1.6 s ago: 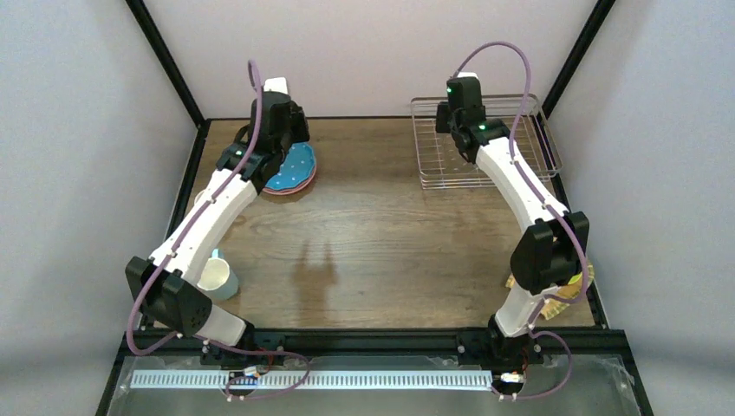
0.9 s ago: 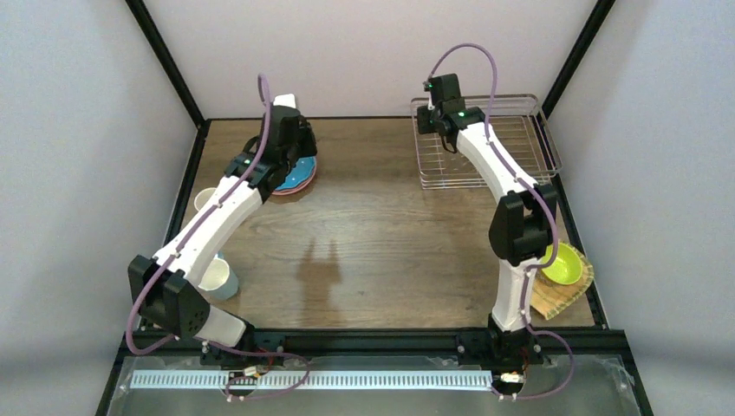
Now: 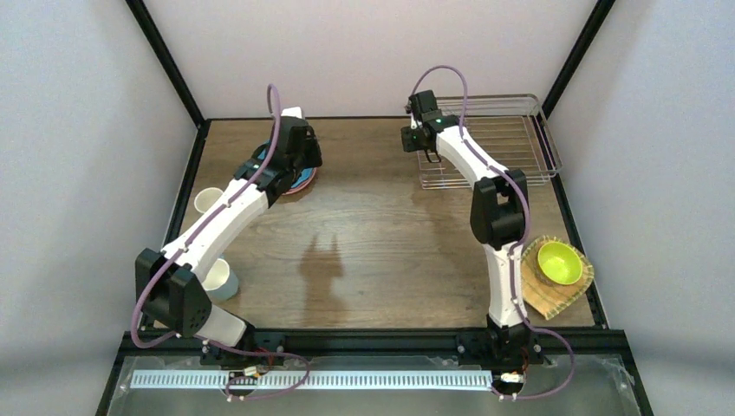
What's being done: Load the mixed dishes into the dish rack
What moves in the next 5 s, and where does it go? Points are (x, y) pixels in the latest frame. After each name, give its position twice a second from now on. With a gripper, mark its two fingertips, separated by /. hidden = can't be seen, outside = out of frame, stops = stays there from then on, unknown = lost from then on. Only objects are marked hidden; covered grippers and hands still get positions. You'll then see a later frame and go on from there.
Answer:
wire dish rack: (483, 142) (478, 144) (473, 145) (461, 149) (440, 156) (423, 158) (407, 158) (394, 157) stops
left gripper: (317, 165)/(300, 165) (314, 169)/(297, 169) (311, 173)/(294, 173) (306, 177)/(289, 177) (298, 183)/(281, 183) (292, 189)/(274, 189) (286, 194)/(269, 194) (285, 200)/(268, 200) (287, 200)/(269, 200) (292, 195)/(275, 194) (298, 189)/(281, 187)
right gripper: (407, 151)/(421, 151) (403, 152)/(415, 152) (400, 154)/(408, 154) (388, 159)/(393, 159) (366, 165)/(371, 165) (350, 169)/(355, 169) (335, 171)/(341, 171) (322, 175)/(328, 175) (314, 179)/(327, 179) (330, 160)/(345, 161) (353, 137)/(368, 138)

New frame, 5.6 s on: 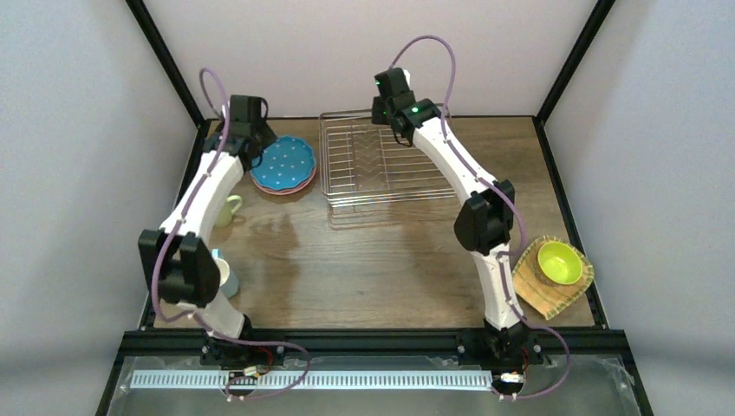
left gripper: (273, 140)/(256, 137) (276, 126)/(257, 122) (280, 123)/(261, 119) (282, 124)/(264, 121) (278, 113)/(260, 109) (261, 156)/(243, 154) (244, 208)/(224, 208) (242, 235)/(223, 237) (241, 247)/(223, 250) (240, 253)/(223, 257) (239, 259)/(223, 263)
right gripper: (373, 124)/(388, 124) (382, 121)/(397, 122) (382, 123)/(397, 124) (381, 123)/(396, 124) (383, 124)/(398, 125) (386, 141)/(399, 145) (390, 160)/(401, 166) (387, 169)/(397, 176) (384, 173)/(394, 179) stops

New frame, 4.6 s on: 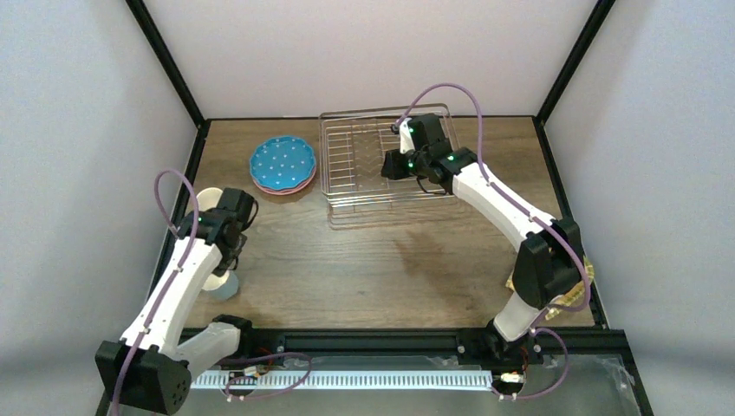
light blue mug: (218, 277) (218, 277) (218, 277) (220, 279) (221, 280) (227, 275) (234, 268) (262, 234) (294, 199) (336, 190) (352, 184)
left gripper: (240, 254)/(223, 259) (239, 260)/(223, 264) (238, 265)/(223, 270) (235, 269)/(226, 272) (235, 271)/(228, 273) (240, 266)/(233, 268) (245, 259)/(239, 261) (270, 221)/(266, 225) (298, 189)/(294, 194) (337, 184)/(334, 188) (352, 177)/(349, 181)
right gripper: (381, 174)/(392, 179) (381, 174)/(392, 179) (380, 174)/(391, 180) (381, 174)/(391, 179) (379, 172)/(389, 177) (381, 172)/(390, 176) (384, 172)/(393, 176) (388, 160)/(397, 164) (370, 160)/(377, 165) (353, 159)/(360, 165) (349, 160)/(356, 165)

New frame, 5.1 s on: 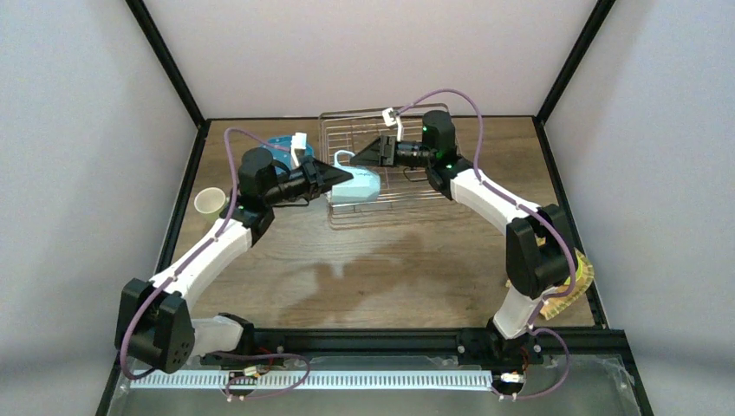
light blue mug: (354, 183) (356, 182) (357, 181) (358, 178) (359, 171) (359, 160) (355, 145) (351, 151) (349, 156) (347, 159) (344, 161)
left gripper: (354, 175)/(350, 179) (356, 171)/(352, 177) (359, 168)/(354, 175) (358, 162)/(352, 171) (349, 154)/(344, 163) (339, 142)/(333, 152) (331, 131)/(323, 143) (315, 145)/(305, 155) (312, 153)/(301, 163) (322, 154)/(312, 164) (332, 153)/(323, 165)
right gripper: (349, 160)/(356, 165) (350, 159)/(356, 164) (352, 159)/(356, 163) (352, 157)/(356, 160) (352, 151)/(355, 155) (352, 141)/(356, 144) (351, 127)/(355, 130) (349, 141)/(353, 142) (347, 149)/(352, 150) (345, 152)/(350, 153) (342, 154)/(347, 155)

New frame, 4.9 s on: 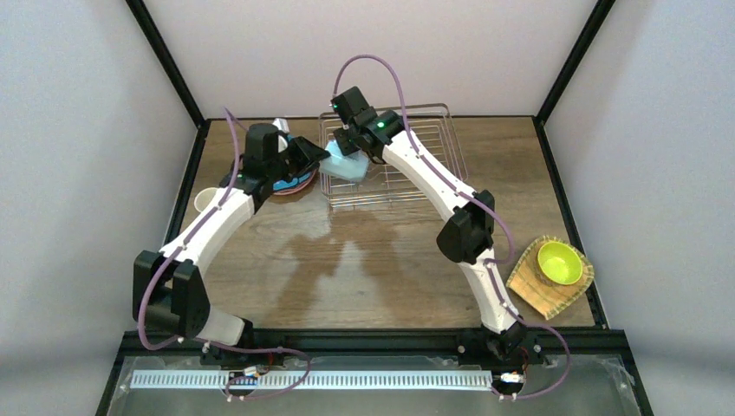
light blue mug: (345, 160) (343, 168) (343, 171) (337, 174) (331, 173) (328, 167) (327, 160) (325, 153) (328, 157) (336, 162) (345, 159)
left gripper: (331, 153)/(322, 164) (336, 155)/(330, 168) (339, 158)/(335, 166) (332, 164)/(328, 169) (323, 164)/(319, 168) (317, 159)/(314, 163) (311, 153)/(308, 158) (304, 148)/(303, 153) (308, 152)/(306, 156) (317, 155)/(315, 160) (325, 150)/(323, 155)
right gripper: (342, 153)/(347, 154) (341, 156)/(346, 157) (340, 157)/(349, 160) (350, 142)/(361, 144) (361, 132)/(373, 135) (365, 129)/(376, 132) (366, 122)/(375, 126) (367, 114)/(374, 120) (366, 113)/(372, 118) (358, 120)/(364, 126) (341, 134)/(348, 139)

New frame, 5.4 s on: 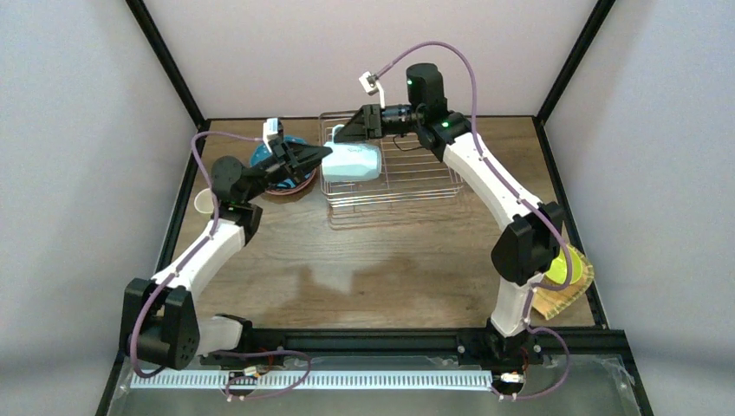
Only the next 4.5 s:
light blue mug: (350, 160) (354, 159) (352, 157) (348, 156) (343, 159) (344, 168) (344, 172) (343, 174) (343, 177) (345, 189)
left gripper: (332, 149)/(330, 154) (337, 149)/(334, 155) (334, 140)/(329, 153) (311, 134)/(308, 150) (300, 146)/(294, 162) (299, 156)/(292, 171) (304, 164)/(296, 178) (310, 171)/(302, 185) (316, 181)/(307, 194) (315, 181)/(307, 195)
right gripper: (333, 138)/(340, 142) (331, 138)/(337, 140) (331, 135)/(335, 138) (328, 135)/(332, 138) (328, 141)/(333, 142) (334, 152)/(339, 153) (335, 156)/(340, 158) (335, 159)/(340, 160) (334, 162)/(339, 163) (334, 173)/(339, 173)

